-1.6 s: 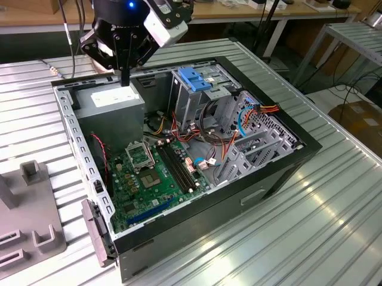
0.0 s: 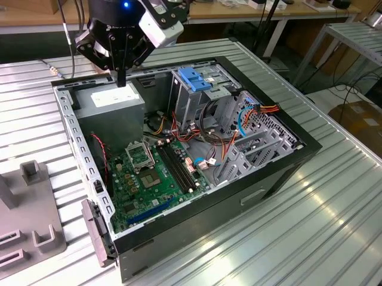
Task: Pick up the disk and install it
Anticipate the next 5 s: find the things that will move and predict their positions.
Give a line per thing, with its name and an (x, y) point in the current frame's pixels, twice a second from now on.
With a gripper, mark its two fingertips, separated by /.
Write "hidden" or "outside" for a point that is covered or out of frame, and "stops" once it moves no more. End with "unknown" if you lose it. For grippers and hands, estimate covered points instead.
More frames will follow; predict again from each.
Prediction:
gripper: (124, 87)/(124, 87) (123, 87)/(122, 87) (122, 87)/(121, 87) (121, 87)/(121, 88) (120, 88)/(120, 88) (119, 88)/(119, 88) (118, 88)/(118, 88) (116, 88)/(116, 88) (115, 89)/(115, 89) stops

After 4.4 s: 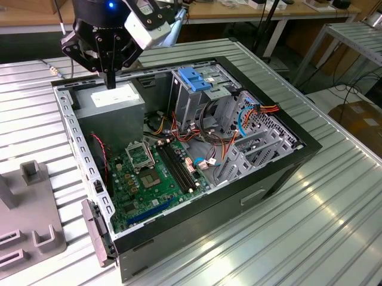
gripper: (114, 89)/(114, 89) (112, 89)/(112, 89) (111, 90)/(111, 90) (109, 90)/(109, 90) (107, 90)/(107, 90) (106, 91)/(105, 91) (104, 91)/(103, 91) (101, 92)/(101, 92) (99, 92)/(99, 92) (97, 92)/(97, 92) (95, 93)/(95, 93)

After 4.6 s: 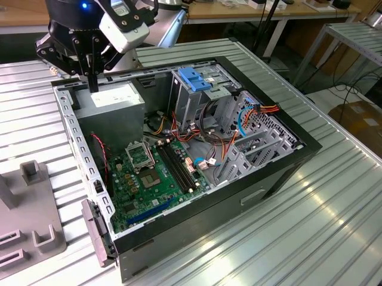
gripper: (97, 93)/(97, 93) (94, 93)/(94, 93) (92, 94)/(91, 94) (88, 95)/(88, 95) (85, 95)/(85, 95) (82, 96)/(82, 96) (79, 96)/(79, 96) (76, 97)/(76, 97) (73, 98)/(73, 98) (70, 98)/(69, 98) (66, 99)/(66, 99)

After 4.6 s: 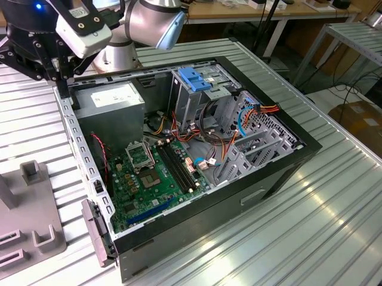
gripper: (69, 99)/(69, 99) (65, 99)/(65, 99) (62, 100)/(61, 100) (58, 101)/(58, 101) (54, 102)/(54, 102) (51, 102)/(50, 103) (47, 103)/(46, 103) (44, 104)/(44, 104) (38, 105)/(38, 105) (31, 107)/(31, 107) (24, 108)/(24, 108)

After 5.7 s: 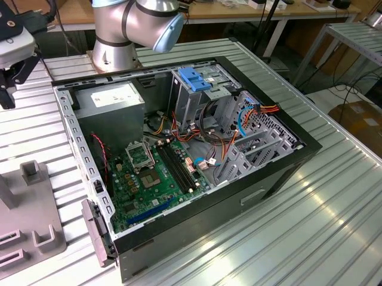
gripper: (15, 110)/(15, 110) (9, 111)/(9, 111) (4, 112)/(4, 113) outside outside outside outside outside outside outside outside

